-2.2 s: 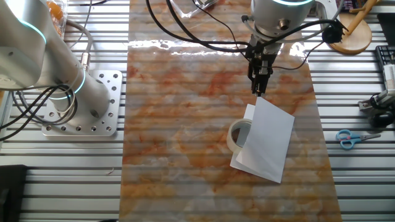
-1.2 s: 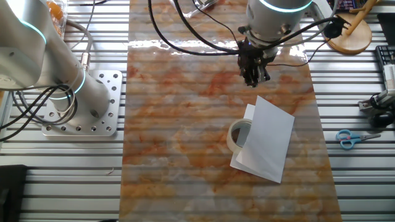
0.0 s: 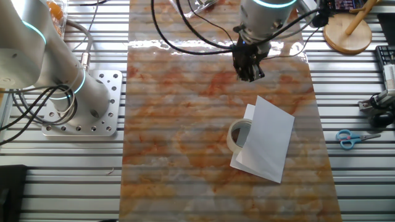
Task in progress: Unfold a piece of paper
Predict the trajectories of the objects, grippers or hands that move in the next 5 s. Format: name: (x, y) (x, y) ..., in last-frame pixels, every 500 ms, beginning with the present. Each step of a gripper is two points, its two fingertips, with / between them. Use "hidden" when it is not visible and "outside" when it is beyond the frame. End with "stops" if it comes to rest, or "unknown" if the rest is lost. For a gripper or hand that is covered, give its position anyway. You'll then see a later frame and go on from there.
gripper: (240, 81)/(240, 81) (241, 86)/(241, 86) (242, 89)/(242, 89) (243, 90)/(243, 90) (242, 93)/(242, 93) (244, 97)/(244, 97) (251, 100)/(251, 100) (254, 104)/(254, 104) (263, 109)/(263, 109) (273, 112)/(273, 112) (282, 116)/(282, 116)

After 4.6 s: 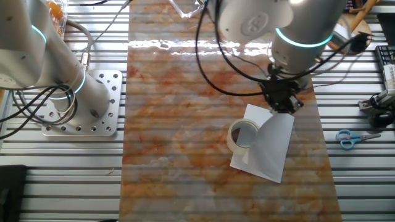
white paper sheet: (264, 142) (264, 142) (266, 142) (268, 143) (269, 143) (269, 143) (271, 144) (278, 146) (284, 147) (288, 149) (288, 149)
gripper: (274, 112)/(274, 112) (283, 116)/(283, 116) (289, 122)/(289, 122) (289, 125)/(289, 125) (289, 124)/(289, 124) (289, 124)/(289, 124) (296, 130)/(296, 130) (303, 136)/(303, 136) (306, 142)/(306, 142) (305, 146)/(305, 146) (304, 149)/(304, 149)

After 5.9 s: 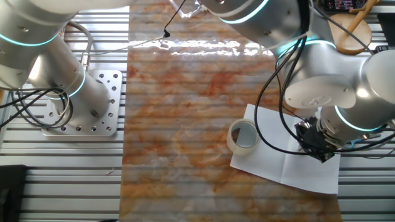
gripper: (302, 150)/(302, 150) (301, 150)/(301, 150) (300, 149)/(300, 149) (297, 143)/(297, 143) (295, 139)/(295, 139) (295, 138)/(295, 138) (293, 135)/(293, 135) (293, 134)/(293, 134) (295, 131)/(295, 131) (294, 128)/(294, 128) (297, 126)/(297, 126)

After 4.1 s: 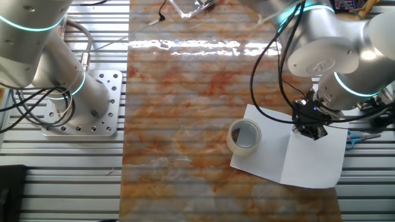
gripper: (295, 131)/(295, 131) (294, 127)/(294, 127) (297, 126)/(297, 126) (296, 125)/(296, 125) (296, 125)/(296, 125) (297, 125)/(297, 125) (301, 132)/(301, 132) (306, 143)/(306, 143) (308, 151)/(308, 151) stops

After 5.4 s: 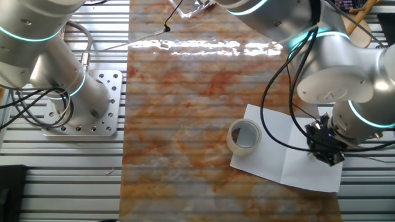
gripper: (310, 153)/(310, 153) (315, 163)/(315, 163) (314, 168)/(314, 168) (317, 173)/(317, 173) (320, 178)/(320, 178) (320, 181)/(320, 181) (319, 187)/(319, 187) (318, 190)/(318, 190) (321, 189)/(321, 189) (325, 188)/(325, 188) (331, 186)/(331, 186)

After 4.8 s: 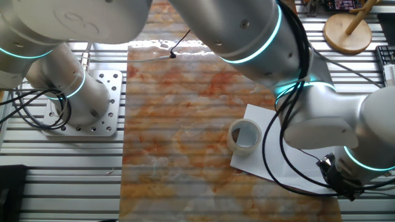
gripper: (330, 186)/(330, 186) (328, 187)/(328, 187) (325, 186)/(325, 186) (325, 186)/(325, 186) (328, 184)/(328, 184) (331, 182)/(331, 182) (334, 175)/(334, 175) (329, 164)/(329, 164) (325, 155)/(325, 155) (324, 144)/(324, 144) (322, 139)/(322, 139)

